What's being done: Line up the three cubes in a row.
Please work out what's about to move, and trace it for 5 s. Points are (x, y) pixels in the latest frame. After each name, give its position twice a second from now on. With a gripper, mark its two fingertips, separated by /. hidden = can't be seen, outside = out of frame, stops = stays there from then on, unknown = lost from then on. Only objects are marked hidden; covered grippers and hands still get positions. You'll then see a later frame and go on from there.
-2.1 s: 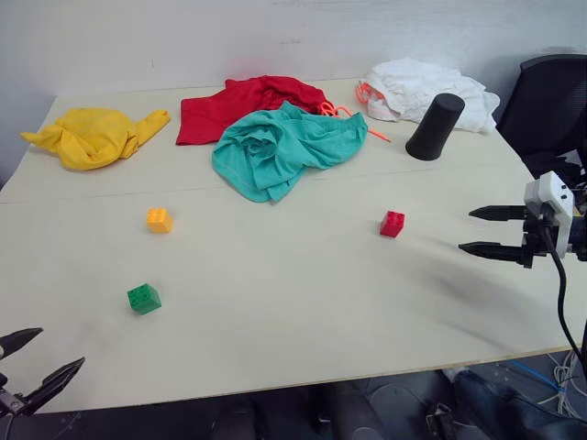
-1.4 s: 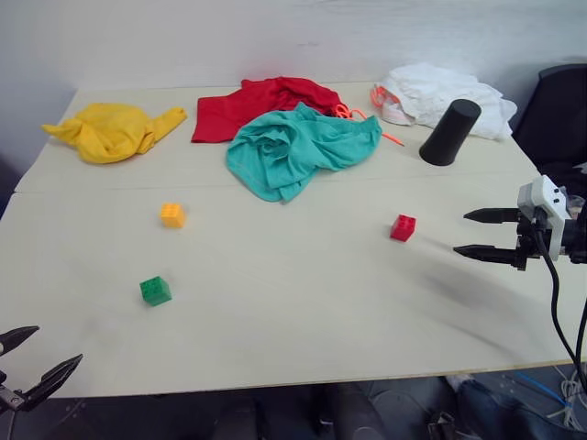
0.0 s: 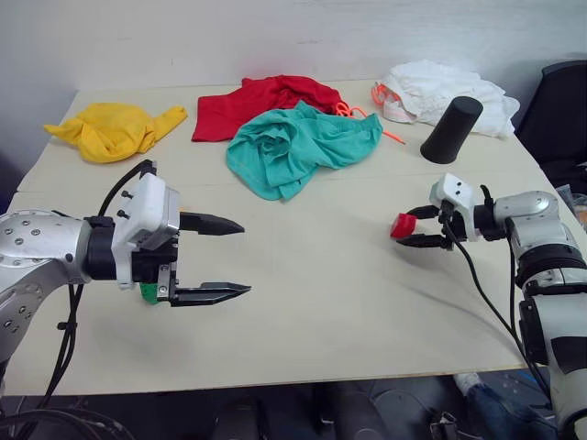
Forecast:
red cube: (403, 226) (387, 252) (360, 313) stops
green cube: (155, 291) (158, 291) hidden (160, 287) hidden hidden (160, 285) (216, 293) (271, 306) (280, 308) (281, 309)
yellow cube: (172, 215) hidden (181, 210) (177, 212) (177, 212) (178, 211) (178, 211) (183, 209) (179, 210) stops
left gripper: (245, 230)/(251, 288) (254, 247)/(254, 307) (260, 276)/(254, 337) (257, 291)/(255, 349) (217, 279)/(222, 324) (190, 276)/(198, 309) (162, 272)/(173, 294) (221, 281)/(227, 306) (278, 294)/(279, 319) (276, 296)/(278, 327) (231, 287)/(243, 325)
right gripper: (405, 214)/(395, 241) (386, 241)/(385, 261) (355, 300)/(360, 324) (352, 293)/(358, 335) (349, 272)/(360, 321) (349, 252)/(362, 304) (349, 233)/(364, 287) (361, 246)/(376, 299) (374, 258)/(387, 313) (376, 260)/(388, 316) (369, 252)/(380, 307)

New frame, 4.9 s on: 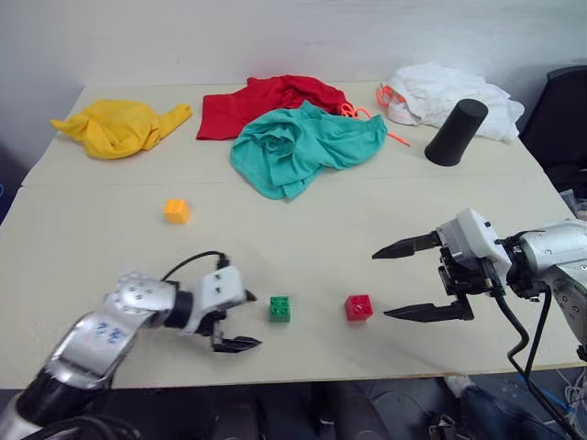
yellow cube: (176, 211) (188, 207) (188, 203) (187, 202) (189, 203) (192, 204) (209, 243) (243, 299) (233, 303) (226, 300) (220, 299)
left gripper: (257, 299)/(262, 343) (128, 240)/(167, 256) (165, 189)/(200, 197) (178, 194)/(216, 203) (181, 198)/(213, 206) (185, 202)/(209, 207) (207, 236)/(226, 256) (257, 293)/(252, 319) (249, 297)/(240, 324) (243, 293)/(232, 321) (231, 285)/(215, 327)
right gripper: (371, 257)/(383, 313) (359, 231)/(367, 286) (353, 223)/(360, 277) (350, 227)/(355, 280) (350, 227)/(355, 279) (350, 226)/(354, 279) (359, 244)/(368, 298) (356, 254)/(365, 309) (359, 259)/(369, 315) (364, 264)/(375, 320) (368, 261)/(377, 319)

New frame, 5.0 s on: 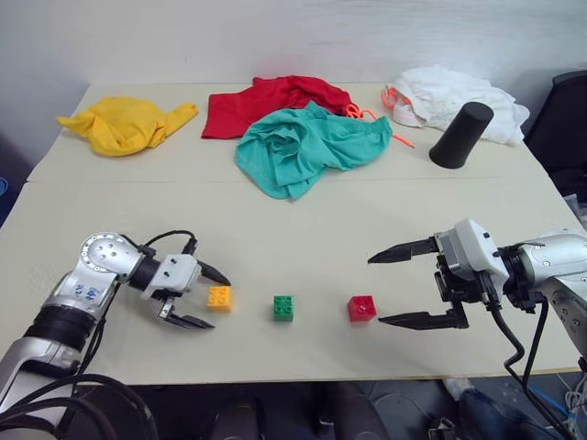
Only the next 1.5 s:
left gripper: (231, 285)/(215, 327) (233, 287)/(225, 330) (227, 295)/(226, 320) (230, 296)/(223, 325)

